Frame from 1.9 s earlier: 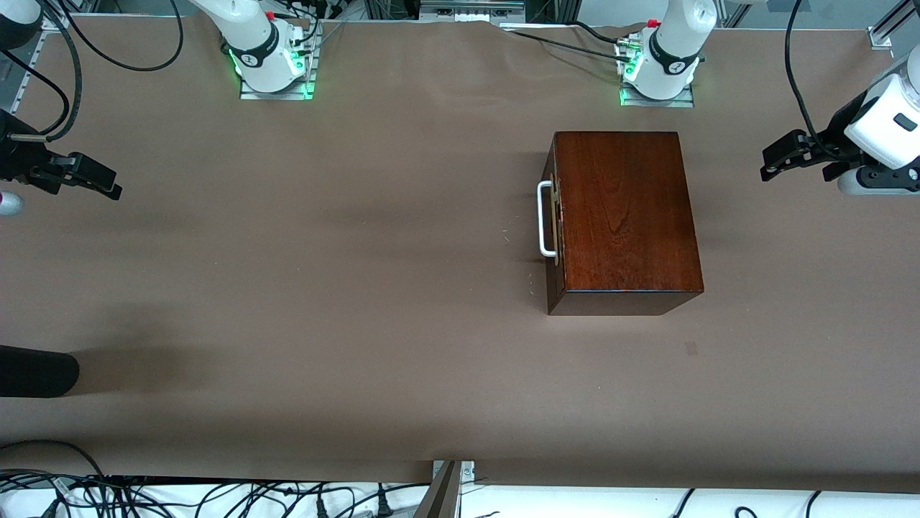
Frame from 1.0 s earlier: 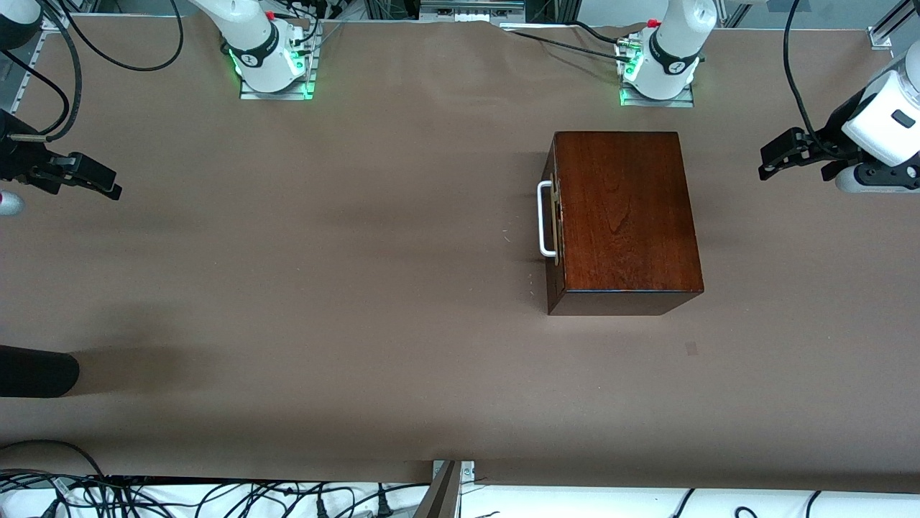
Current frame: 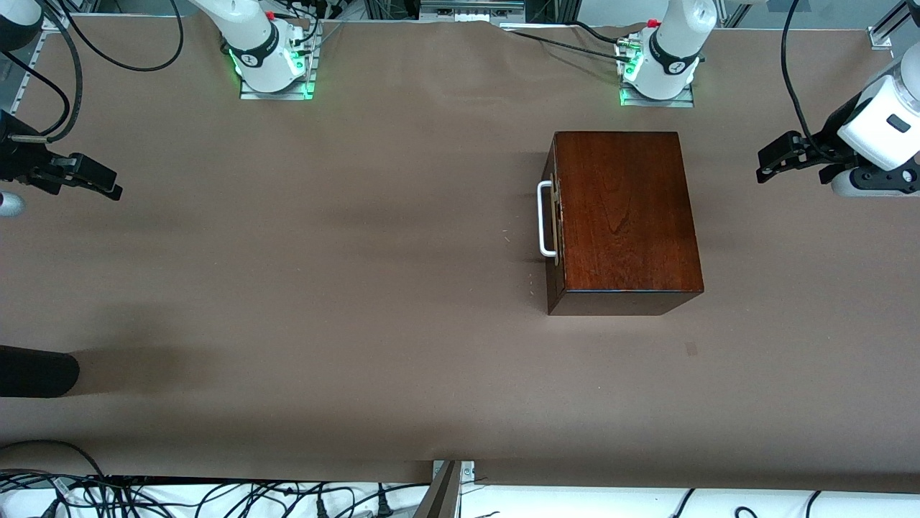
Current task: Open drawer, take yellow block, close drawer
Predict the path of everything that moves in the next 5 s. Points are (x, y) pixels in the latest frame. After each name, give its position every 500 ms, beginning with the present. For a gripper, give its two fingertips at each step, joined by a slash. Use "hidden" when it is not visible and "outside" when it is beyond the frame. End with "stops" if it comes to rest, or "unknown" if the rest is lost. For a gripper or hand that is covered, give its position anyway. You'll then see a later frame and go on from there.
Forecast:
robot's left gripper: (761, 176)/(819, 177) (758, 176)/(817, 177) (753, 175)/(812, 177) (753, 175)/(811, 177) (753, 175)/(812, 177) (709, 175)/(768, 177) (583, 201)/(635, 198) (510, 219)/(555, 213) (492, 223)/(534, 215) (501, 232)/(541, 224) (504, 236)/(544, 228)

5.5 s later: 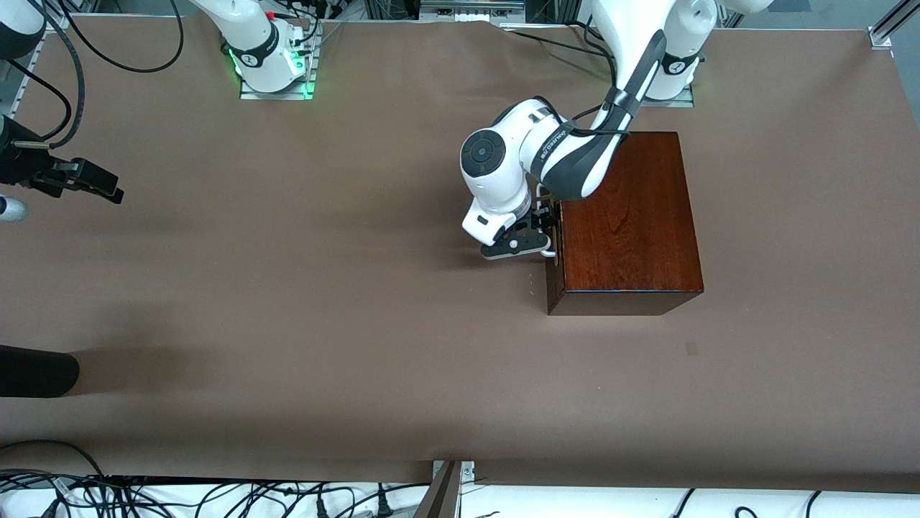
wooden drawer with white handle: (614, 220) (596, 220) (578, 220) (561, 220) (545, 220) (530, 220) stops
yellow block: hidden hidden hidden (535, 203) (517, 202) (502, 201) stops
robot's left gripper: (503, 238)/(543, 230) (482, 237)/(521, 229) (454, 236)/(494, 228) (449, 236)/(488, 228) (423, 233)/(463, 226) (419, 231)/(458, 223) (433, 200)/(476, 190) (510, 200)/(559, 186) (669, 190)/(726, 183) (766, 167)/(823, 163) (772, 156)/(829, 154)
robot's right gripper: (63, 192)/(118, 198) (63, 192)/(118, 198) (62, 192)/(118, 198) (62, 192)/(117, 198) (62, 192)/(117, 198) (62, 193)/(117, 199) (73, 194)/(129, 198) (161, 195)/(213, 187) (246, 196)/(297, 179) (325, 187)/(373, 163) (412, 190)/(452, 160)

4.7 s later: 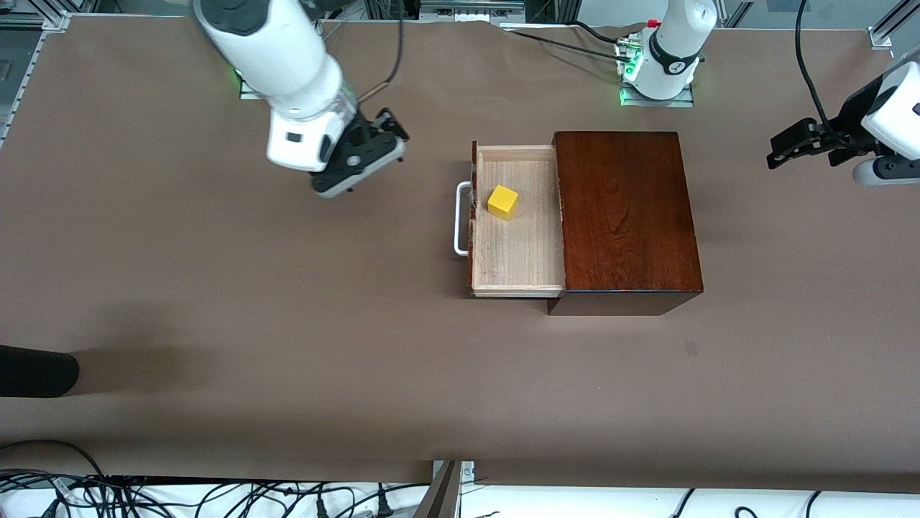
yellow block: (502, 201) (502, 201) (502, 201) (502, 201) (502, 201) (501, 203) (500, 205) (501, 205) (499, 203) (482, 207) (407, 229)
robot's left gripper: (771, 162)/(828, 159) (772, 156)/(830, 154) (778, 160)/(837, 158) (785, 163)/(845, 164) (795, 171)/(856, 173) (795, 177)/(856, 178) (792, 181)/(853, 181) (794, 185)/(855, 186) (794, 186)/(855, 187) (793, 187)/(854, 187) (781, 203)/(841, 204)
robot's right gripper: (349, 187)/(395, 160) (429, 190)/(467, 159) (474, 193)/(505, 161) (482, 203)/(509, 171) (486, 210)/(511, 179) (489, 214)/(512, 184) (491, 218)/(510, 192) (492, 218)/(505, 200) (493, 206)/(506, 188) (468, 218)/(485, 200) (384, 254)/(408, 238)

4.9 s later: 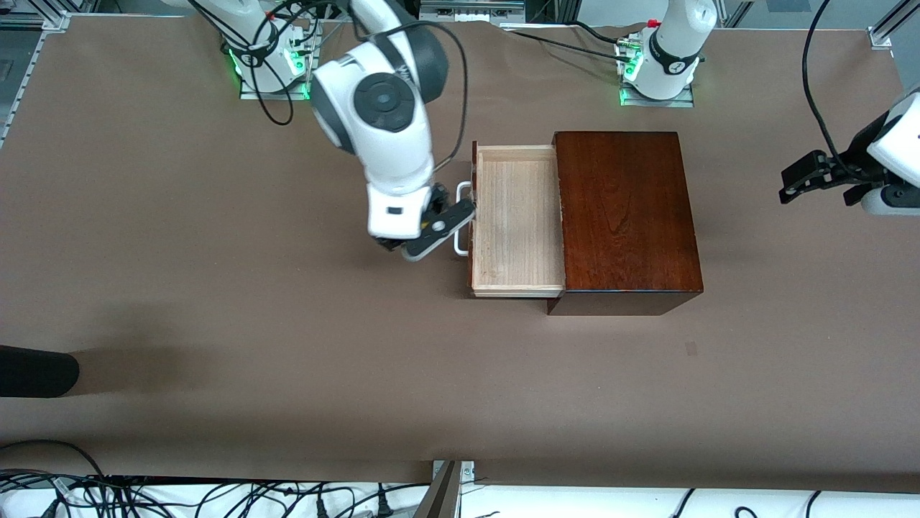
yellow block: (428, 222) (343, 250) (273, 261) (214, 264) (215, 258) (216, 252) (217, 246) (219, 250) (224, 255) (230, 257) (235, 257)
robot's left gripper: (784, 197)/(844, 198) (779, 207)/(839, 207) (782, 207)/(842, 207) (779, 206)/(840, 206) (762, 204)/(822, 207) (753, 203)/(813, 206) (754, 202)/(815, 204) (675, 194)/(732, 191) (571, 195)/(620, 180) (487, 211)/(519, 193) (454, 196)/(456, 195)
robot's right gripper: (403, 247)/(425, 231) (335, 270)/(362, 257) (248, 275)/(279, 268) (200, 261)/(230, 259) (201, 252)/(228, 250) (213, 245)/(237, 245) (209, 244)/(232, 245) (211, 248)/(234, 249) (217, 253)/(238, 255) (225, 256)/(245, 257) (230, 255)/(251, 256)

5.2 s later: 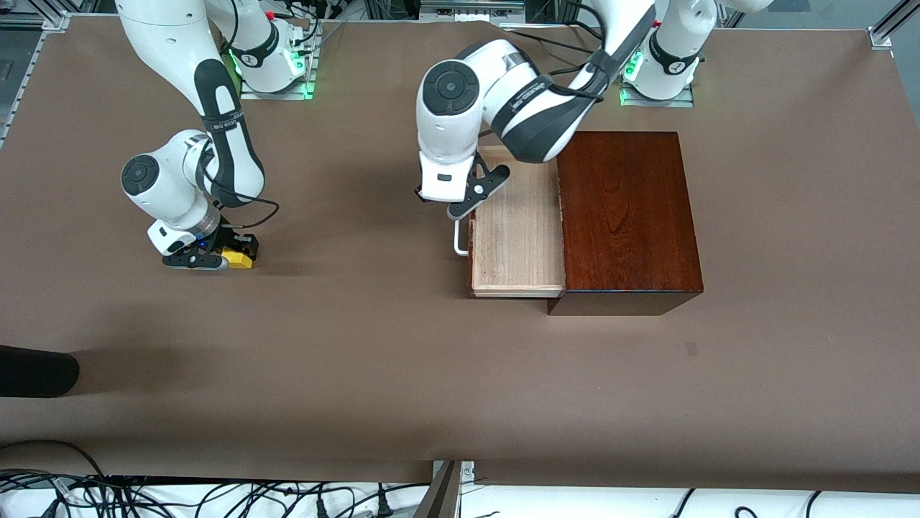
wooden drawer with white handle: (530, 220) (530, 220) (532, 220) (535, 221) (538, 221) (553, 222) (582, 222) (608, 220) stops
robot's left gripper: (444, 193)/(444, 193) (424, 197)/(424, 197) (433, 214)/(434, 213) (445, 220)/(445, 219) (451, 223)/(451, 223) (467, 225)/(467, 225) (494, 224)/(494, 224) (543, 232)/(543, 232) (546, 231)/(547, 231) (544, 227)/(546, 226) (527, 217)/(555, 201)
robot's right gripper: (231, 255)/(251, 256) (231, 255)/(257, 256) (228, 266)/(264, 264) (222, 283)/(260, 276) (198, 291)/(242, 281) (169, 263)/(219, 255) (116, 217)/(169, 215) (81, 184)/(137, 184) stops

